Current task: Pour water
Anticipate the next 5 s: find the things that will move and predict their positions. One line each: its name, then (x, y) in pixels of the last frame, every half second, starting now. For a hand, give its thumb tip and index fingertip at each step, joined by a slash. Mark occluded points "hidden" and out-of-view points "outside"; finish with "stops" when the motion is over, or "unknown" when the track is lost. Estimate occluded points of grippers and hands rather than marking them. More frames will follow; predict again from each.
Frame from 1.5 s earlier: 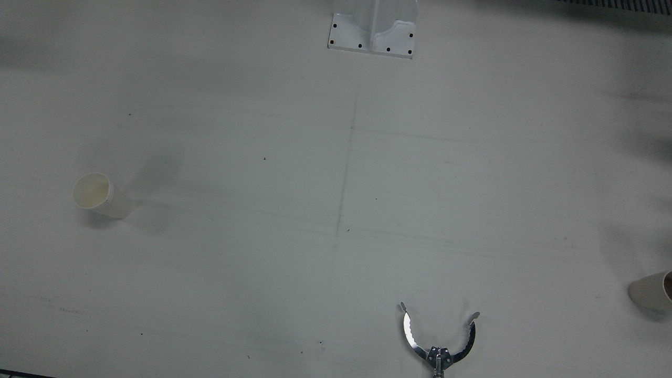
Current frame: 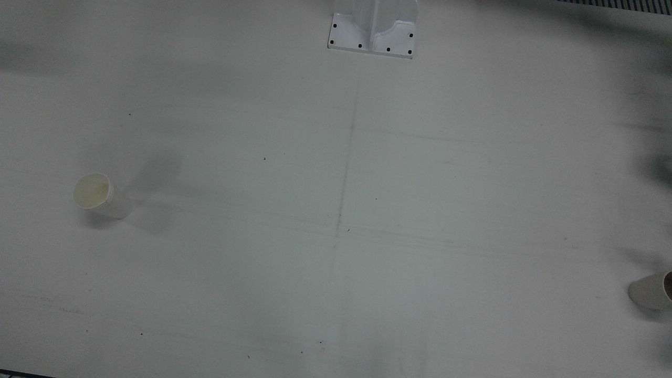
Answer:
right robot hand: outside outside outside (669, 236)/(671, 341) (664, 240)/(671, 343) (658, 245)/(671, 346) (654, 248)/(671, 348) (655, 247)/(671, 347) (650, 245)/(671, 345) (646, 245)/(665, 337) (644, 246)/(655, 322)

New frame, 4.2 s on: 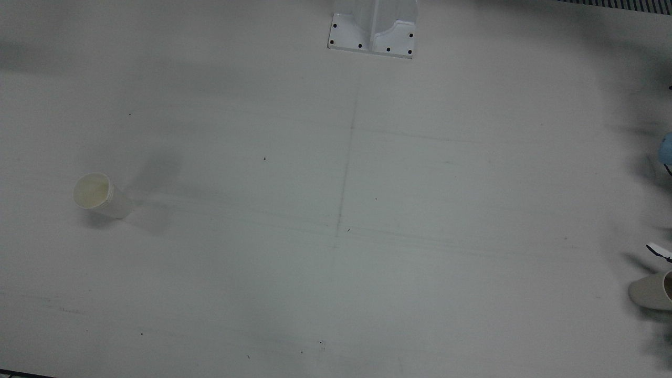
right robot hand: (648, 245)/(671, 344) (645, 246)/(658, 332) (644, 247)/(653, 314) (643, 256)/(652, 307) (642, 268)/(652, 306) (640, 271)/(650, 306) (637, 271)/(645, 307) stops

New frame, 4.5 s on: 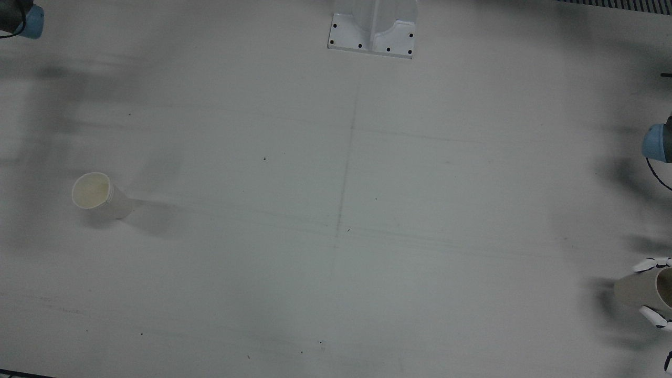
left robot hand: outside outside outside (113, 159)/(57, 227) (126, 162)/(74, 229) (130, 166)/(77, 232) (134, 171)/(80, 235) (139, 175)/(90, 236) (146, 178)/(108, 232) (142, 182)/(110, 226) (135, 187)/(107, 220)

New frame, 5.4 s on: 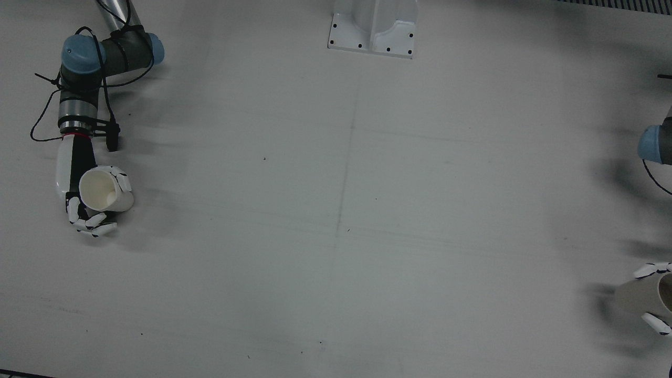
white paper cup: (105, 189) (76, 176) (46, 162) (19, 151) (15, 145) (57, 146) (122, 149) (187, 151) (176, 139) hidden hidden
beige paper cup: (651, 294) (618, 292) (586, 289) (472, 239) (354, 187) (300, 173) (288, 176) (275, 179) (273, 180) (312, 196) (362, 217)
left robot hand: (129, 190)/(105, 215) (100, 177)/(74, 203) (70, 164)/(43, 191) (37, 145)/(17, 179) (33, 136)/(14, 175) (87, 149)/(60, 187) (136, 141)/(127, 186) (186, 134)/(195, 185) (174, 119)/(182, 174) outside outside
right robot hand: (634, 276)/(643, 314) (600, 272)/(605, 310) (565, 267)/(567, 307) (462, 216)/(450, 253) (356, 165)/(330, 199) (309, 153)/(278, 187) (300, 158)/(266, 191) (291, 163)/(254, 196) (288, 164)/(251, 197) (319, 177)/(289, 214) (359, 194)/(338, 236)

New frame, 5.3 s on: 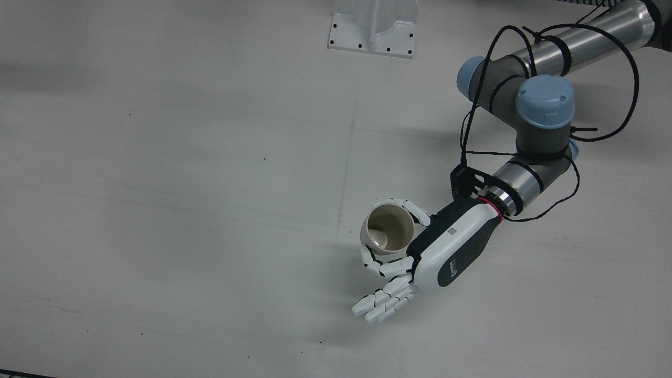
beige paper cup: (387, 228) (459, 253) (530, 279) (546, 284) (559, 287) (572, 291) stops
right robot hand: (379, 203)/(363, 247) (444, 231)/(437, 272) (509, 259)/(510, 298) (524, 264)/(527, 301) (537, 268)/(540, 303) (550, 272)/(553, 305) (565, 267)/(577, 329) (580, 263)/(601, 352) (591, 259)/(620, 371) outside outside

